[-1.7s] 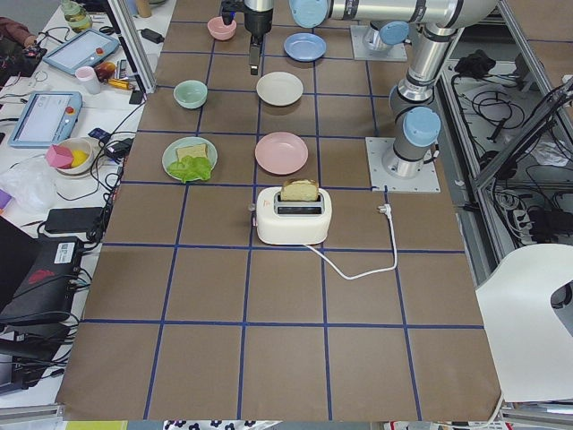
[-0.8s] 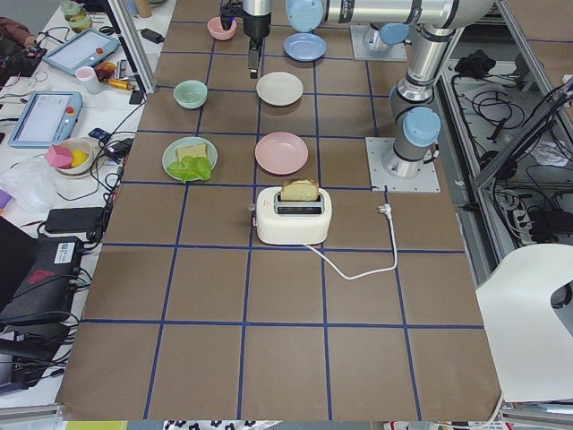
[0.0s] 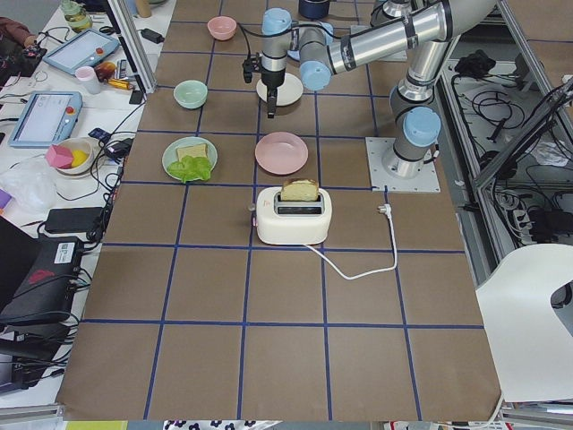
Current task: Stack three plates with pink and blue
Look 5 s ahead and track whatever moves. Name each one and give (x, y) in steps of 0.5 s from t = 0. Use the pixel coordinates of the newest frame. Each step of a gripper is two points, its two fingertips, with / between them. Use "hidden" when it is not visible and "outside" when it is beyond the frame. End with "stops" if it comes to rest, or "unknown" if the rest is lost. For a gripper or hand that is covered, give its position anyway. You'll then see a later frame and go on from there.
pink plate: (281, 153) (281, 153) (281, 153) (281, 153) (280, 154) (278, 154) (268, 142) (259, 120) (259, 104) (266, 97) (271, 90)
robot's left gripper: (270, 118)/(271, 102) (282, 129)/(280, 112) (289, 138)/(286, 123) (288, 141)/(286, 130) (284, 140)/(284, 137) (279, 138)/(279, 137) (270, 124)/(270, 124) (264, 103)/(264, 102) (264, 87)/(264, 86) (272, 83)/(272, 82) (276, 77)/(276, 77)
robot's right gripper: outside outside outside outside outside outside outside (285, 7)/outside (300, 31)/(300, 20) (306, 40)/(305, 31) (307, 40)/(307, 36)

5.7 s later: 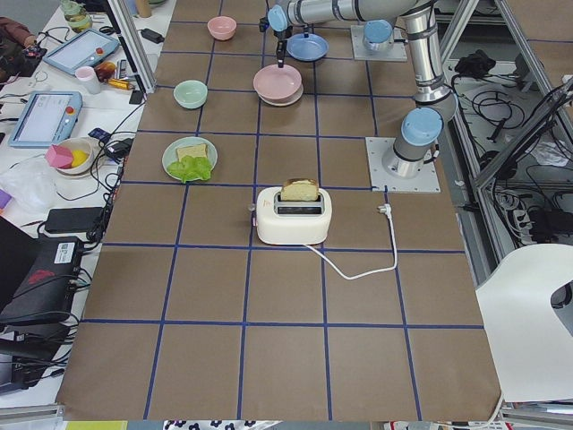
blue plate: (306, 47) (301, 43) (296, 40) (291, 37) (289, 34) (288, 32) (288, 31) (286, 38) (286, 55) (286, 75) (283, 79)
robot's left gripper: (281, 70)/(281, 69) (284, 72)/(284, 71) (283, 73)/(283, 72) (281, 73)/(281, 72) (280, 73)/(280, 73) (279, 72)/(280, 66) (272, 59)/(275, 51) (255, 57)/(258, 47) (240, 71)/(245, 60) (244, 84)/(249, 71) (251, 89)/(256, 72)
robot's right gripper: (307, 40)/(307, 39) (304, 36)/(303, 35) (296, 26)/(296, 25) (290, 19)/(290, 19) (288, 17)/(288, 17) (287, 15)/(287, 14) (286, 15)/(286, 14) (284, 22)/(284, 22) (285, 43)/(285, 42) (285, 63)/(285, 62) (283, 67)/(283, 66)

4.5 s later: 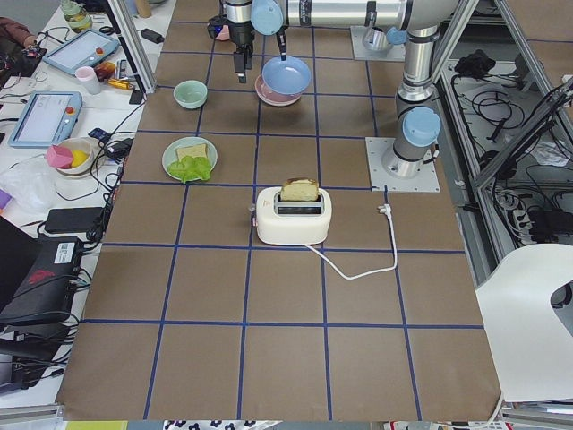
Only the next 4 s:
blue plate: (286, 75) (283, 79) (281, 82) stops
robot's left gripper: (244, 84)/(249, 71) (251, 89)/(256, 72) (258, 79)/(264, 60) (262, 76)/(270, 58) (259, 83)/(267, 66) (258, 82)/(265, 65) (259, 83)/(263, 66) stops
robot's right gripper: (285, 62)/(285, 62) (283, 67)/(283, 66) (279, 69)/(279, 67) (273, 59)/(271, 49) (264, 16)/(263, 4) outside outside outside outside

